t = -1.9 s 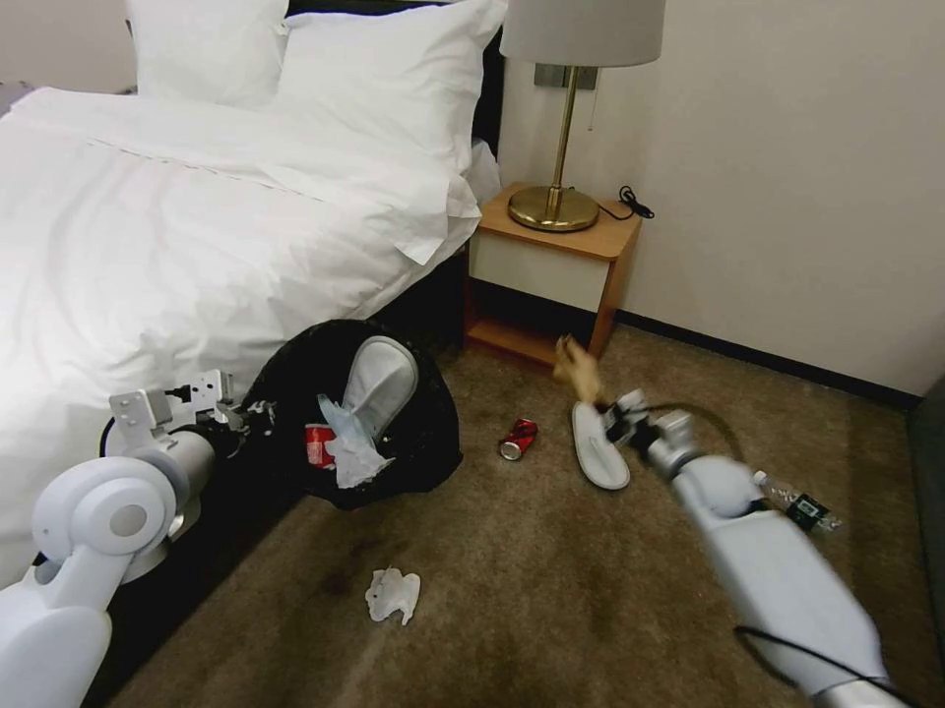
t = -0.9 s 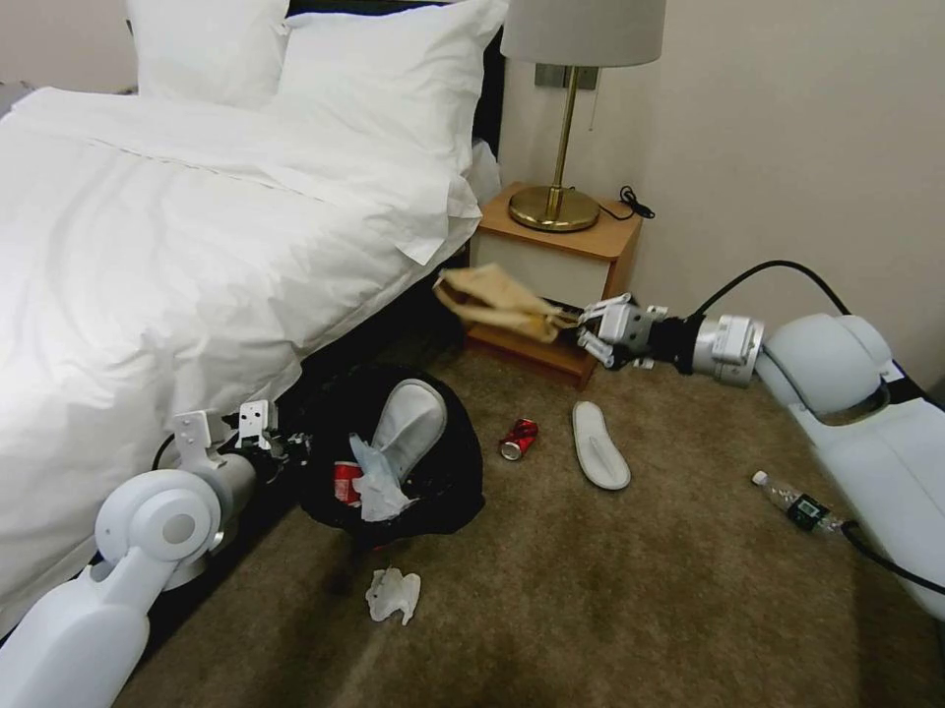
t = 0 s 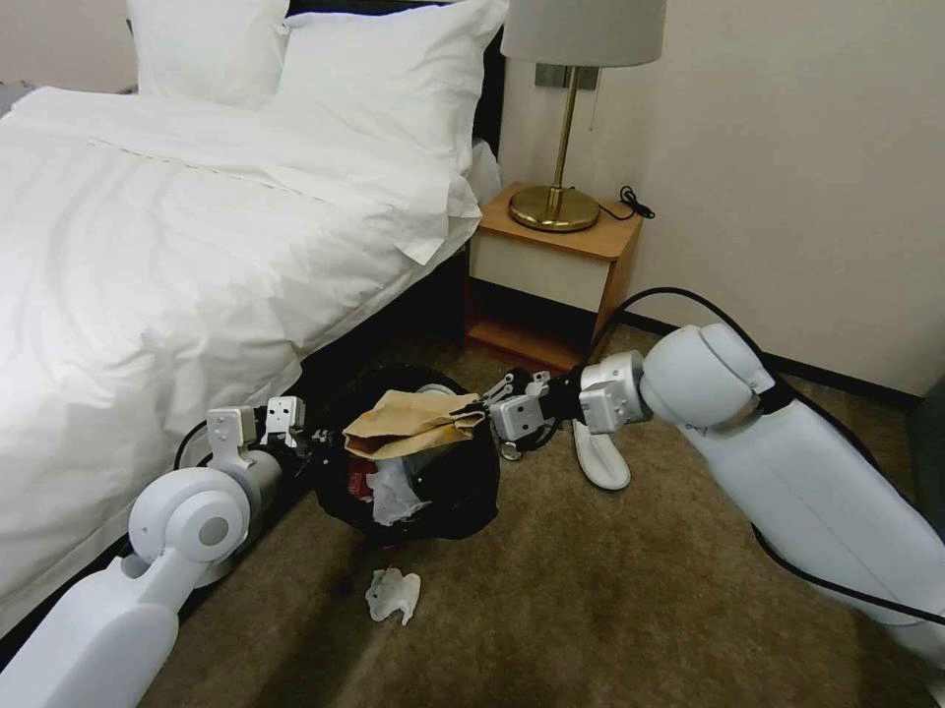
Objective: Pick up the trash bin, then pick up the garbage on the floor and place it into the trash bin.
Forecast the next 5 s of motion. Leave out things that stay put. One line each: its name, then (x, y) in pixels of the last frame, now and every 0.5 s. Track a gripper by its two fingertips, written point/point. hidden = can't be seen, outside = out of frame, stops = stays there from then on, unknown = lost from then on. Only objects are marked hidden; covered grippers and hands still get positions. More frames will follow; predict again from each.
trash bin with black liner: (405, 456) (415, 459) (417, 456) (418, 450) (411, 442) (397, 440) (394, 424) (395, 410) (401, 405) stops
brown paper bag: (412, 423) (400, 441) (396, 444) (391, 442) (409, 466) (399, 463) (397, 449) (398, 436) (404, 432) (412, 434) (411, 436)
robot's left gripper: (334, 429)/(335, 429) (344, 431)/(345, 431) (346, 428)/(348, 428) (346, 426)/(348, 426) (340, 420)/(341, 420) (326, 418)/(327, 418) (318, 403)/(319, 403) (318, 391)/(319, 391) (324, 379)/(326, 379) (330, 383)/(332, 383) (332, 386)/(333, 385)
robot's right gripper: (459, 419)/(459, 419) (444, 426)/(444, 427) (433, 436)/(433, 436) (426, 421)/(435, 439) (433, 372)/(452, 429) (516, 277)/(480, 339) (576, 378)/(541, 418) (546, 451)/(527, 497) (479, 499)/(465, 549) (445, 523)/(433, 576) (428, 546)/(413, 597)

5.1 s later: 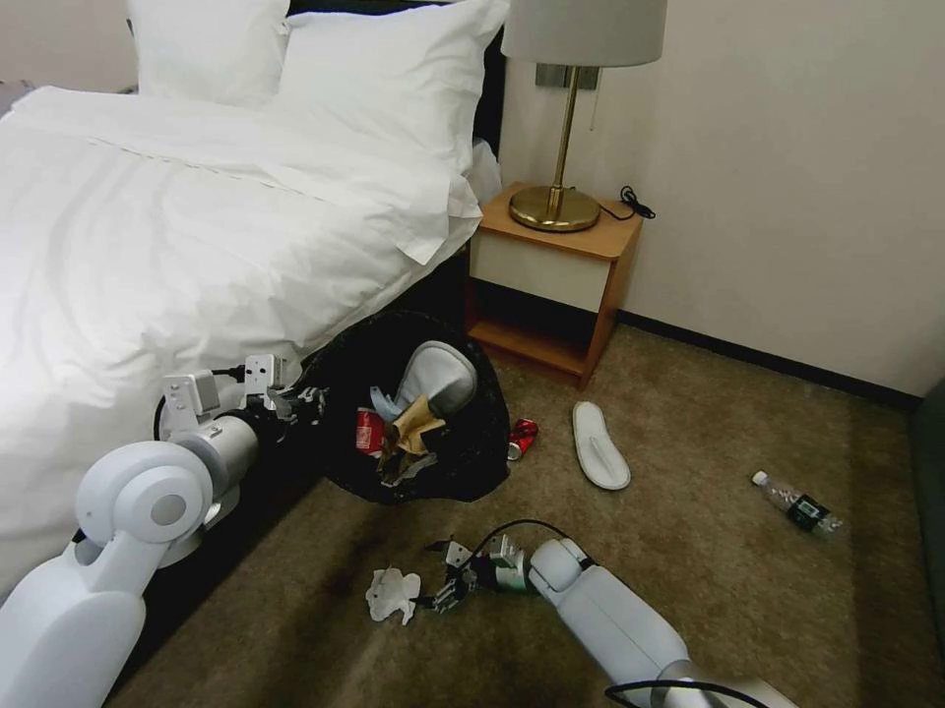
trash bin with black liner: (408, 407) (412, 409) (412, 410) (409, 412) (399, 409) (381, 410) (380, 409) (393, 435) (417, 438) (437, 434) (436, 431)
brown paper bag: (411, 437) (413, 438) (413, 440) (411, 442) (403, 438) (388, 437) (387, 435) (394, 460) (416, 461) (434, 463) (431, 461)
crumpled white tissue: (393, 594) (393, 594) (391, 593) (395, 583) (424, 544) (489, 473) (577, 413) (586, 314) (496, 350) (449, 412) (450, 445)
robot's left gripper: (331, 385)/(333, 384) (336, 385)/(337, 385) (337, 386)/(338, 386) (335, 390)/(336, 390) (325, 387)/(326, 387) (306, 392)/(307, 392) (304, 394)/(305, 394) (316, 420)/(317, 419) (341, 421)/(342, 420) (364, 415)/(366, 415) (362, 411)/(364, 411)
robot's right gripper: (429, 550)/(414, 600) (421, 562)/(405, 612) (408, 573)/(398, 606) (407, 584)/(406, 587) (433, 537)/(433, 537) (496, 472)/(496, 472) (595, 410)/(595, 410) (598, 319)/(598, 319) (510, 348)/(510, 349) (469, 409)/(469, 410) (471, 404)/(452, 436)

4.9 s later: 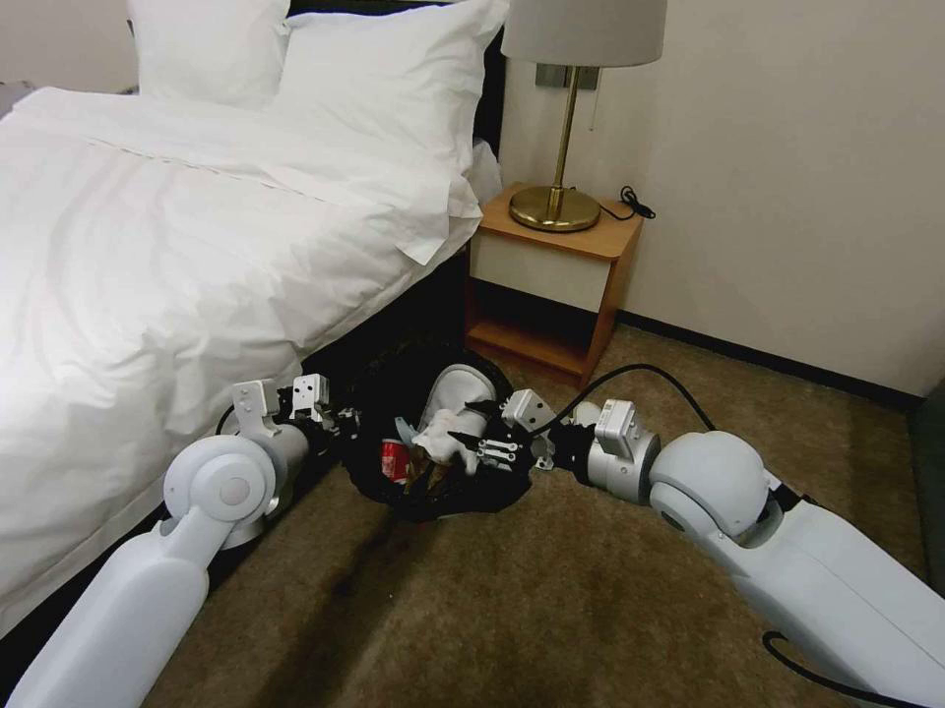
trash bin with black liner: (437, 431) (432, 432) (425, 432) (414, 435) (405, 435) (400, 434) (400, 432) (399, 430) (397, 428) (395, 425) (393, 419)
brown paper bag: (431, 462) (430, 458) (426, 456) (417, 459) (408, 460) (403, 459) (405, 457) (403, 456) (401, 455) stops
crumpled white tissue: (447, 440) (460, 468) (459, 472) (449, 476) (440, 478) (436, 478) (437, 476) (435, 475) (434, 473) (433, 471) (432, 466)
white slipper: (600, 445) (600, 445) (600, 445) (600, 445) (600, 445) (600, 445) (570, 448) (568, 461) (567, 473) (566, 486) (570, 504)
robot's left gripper: (362, 412)/(364, 412) (360, 411)/(361, 411) (349, 413)/(350, 413) (338, 414)/(339, 414) (328, 417)/(329, 417) (324, 414)/(326, 414) (324, 412)/(326, 412) (318, 412)/(320, 412) (318, 410)/(320, 410) (316, 408)/(318, 408) (312, 403)/(314, 403)
robot's right gripper: (470, 408)/(455, 434) (492, 368)/(451, 417) (572, 333)/(515, 360) (681, 390)/(618, 403) (716, 434)/(647, 440) (730, 432)/(659, 435) (726, 436)/(654, 439) (723, 445)/(652, 448) (722, 451)/(651, 454) (713, 455)/(644, 458) (699, 462)/(632, 466)

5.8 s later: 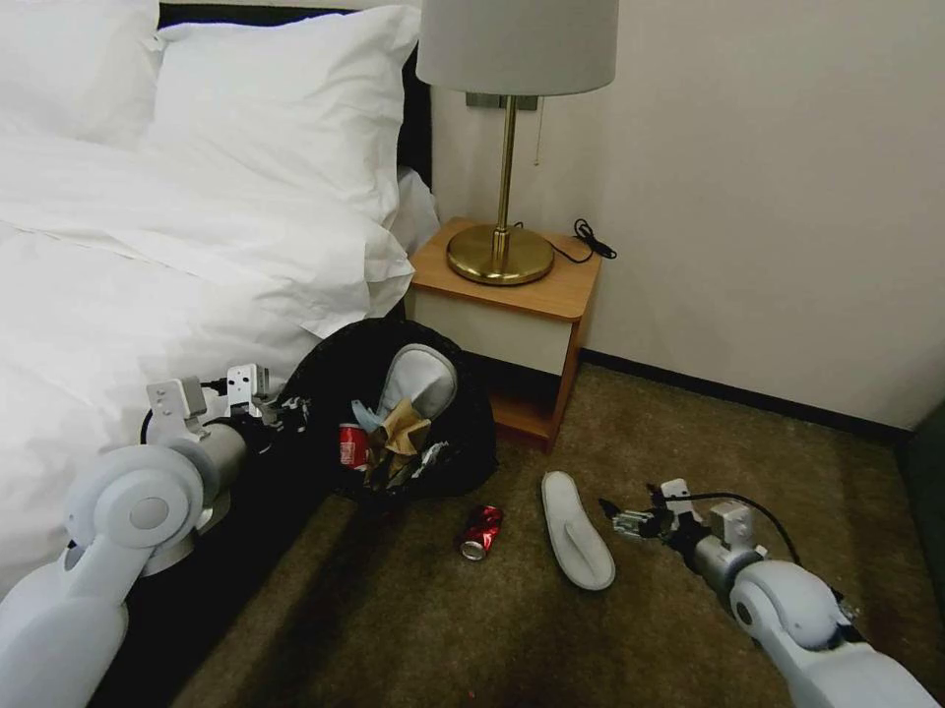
trash bin with black liner: (390, 410) (391, 411) (398, 417) (402, 419) (405, 420) (405, 418) (405, 417) (405, 418) (406, 422) (418, 434) (430, 441)
brown paper bag: (397, 442) (400, 442) (405, 446) (408, 450) (408, 451) (408, 447) (408, 446) (408, 448) (408, 453) (416, 462) (428, 463)
crumpled white tissue: (431, 457) (434, 457) (438, 464) (440, 468) (442, 471) (441, 468) (439, 467) (439, 469) (440, 475) (449, 482) (459, 482)
white slipper: (576, 532) (576, 532) (576, 532) (576, 532) (576, 532) (573, 532) (571, 527) (589, 498) (622, 454) (661, 364) (576, 271)
robot's left gripper: (313, 398)/(314, 398) (317, 397)/(319, 397) (322, 401)/(324, 401) (325, 403)/(327, 402) (326, 401)/(327, 401) (324, 398)/(326, 398) (324, 395)/(326, 394) (322, 396)/(323, 396) (324, 401)/(326, 401) (335, 410)/(336, 410) (350, 417)/(352, 417)
robot's right gripper: (654, 487)/(604, 500) (615, 506)/(575, 521) (595, 523)/(559, 539) (583, 536)/(547, 556) (575, 531)/(557, 540) (570, 536)/(557, 544) (566, 535)/(566, 535) (585, 502)/(585, 502) (623, 454)/(623, 454) (665, 368)/(665, 369) (591, 274)/(591, 274)

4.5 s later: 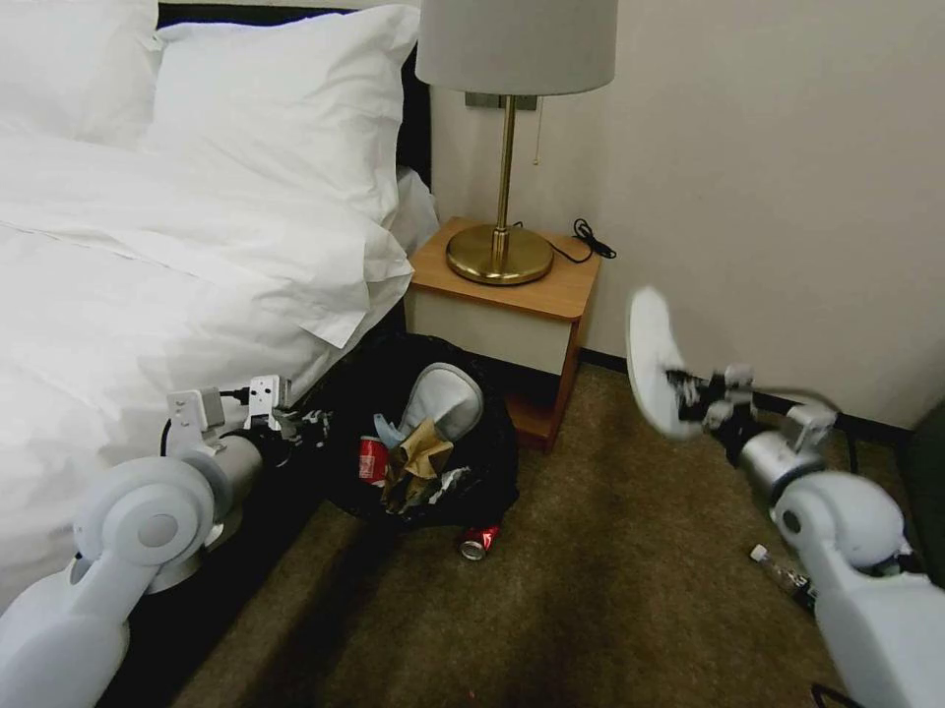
trash bin with black liner: (418, 434) (430, 441) (436, 439) (442, 437) (449, 435) (445, 435) (443, 436) (442, 438) (443, 438) (446, 436) (450, 433)
brown paper bag: (416, 462) (428, 463) (433, 465) (437, 466) stops
crumpled white tissue: (449, 482) (459, 482) hidden hidden hidden hidden hidden hidden (471, 485) hidden hidden
white slipper: (661, 364) (576, 271) (529, 310) (481, 349) (434, 388) (441, 388) (446, 384) (449, 374) (447, 374) (440, 389) (433, 403)
robot's left gripper: (335, 410)/(336, 410) (350, 417)/(352, 417) (366, 424)/(368, 424) (370, 419)/(371, 419) (369, 413)/(371, 413) (364, 408)/(365, 408) (367, 412)/(369, 412) (363, 418)/(364, 418) (365, 416)/(366, 416) (368, 412)/(370, 412) (372, 409)/(373, 409)
robot's right gripper: (665, 368)/(665, 369) (591, 274)/(591, 274) (483, 326)/(482, 326) (450, 371)/(450, 371) (442, 388)/(442, 388) (453, 396)/(453, 396) (457, 402)/(456, 402) (461, 375)/(461, 375) (446, 384)/(446, 384) (437, 413)/(437, 413) (438, 419)/(438, 419)

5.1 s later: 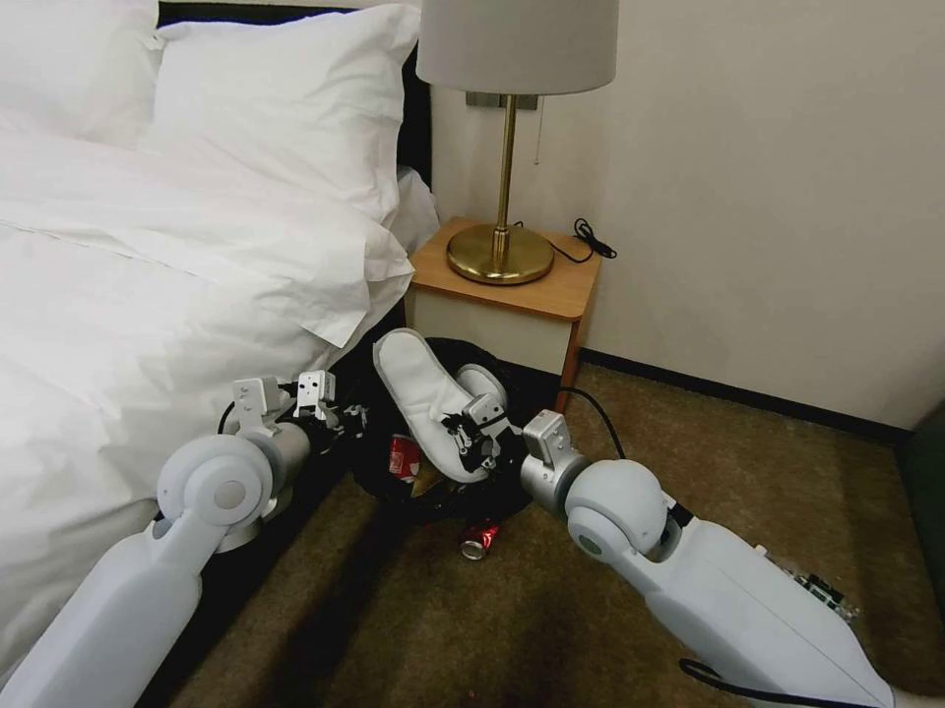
trash bin with black liner: (450, 432) (450, 429) (442, 427) (433, 425) (428, 419) (423, 411) (419, 403) stops
brown paper bag: (442, 463) (442, 460) (435, 459) (427, 458) (422, 453) (417, 447) (413, 442) (415, 440) (419, 438) (417, 441) (415, 445)
white slipper: (431, 406) (433, 403) (426, 392) (423, 390) (419, 383) (414, 375) stops
robot's left gripper: (371, 407)/(372, 407) (371, 406)/(372, 406) (364, 406)/(365, 406) (356, 406)/(357, 406) (345, 398)/(346, 398) (339, 389)/(340, 389) (338, 380)/(339, 380) stops
robot's right gripper: (440, 419)/(440, 419) (450, 408)/(443, 413) (478, 374)/(439, 396) (512, 348)/(452, 376) (605, 356)/(550, 372) (611, 415)/(562, 428) (569, 459)/(529, 479) (523, 487)/(489, 514) (508, 503)/(473, 528) (506, 512)/(470, 535) (511, 504)/(475, 528)

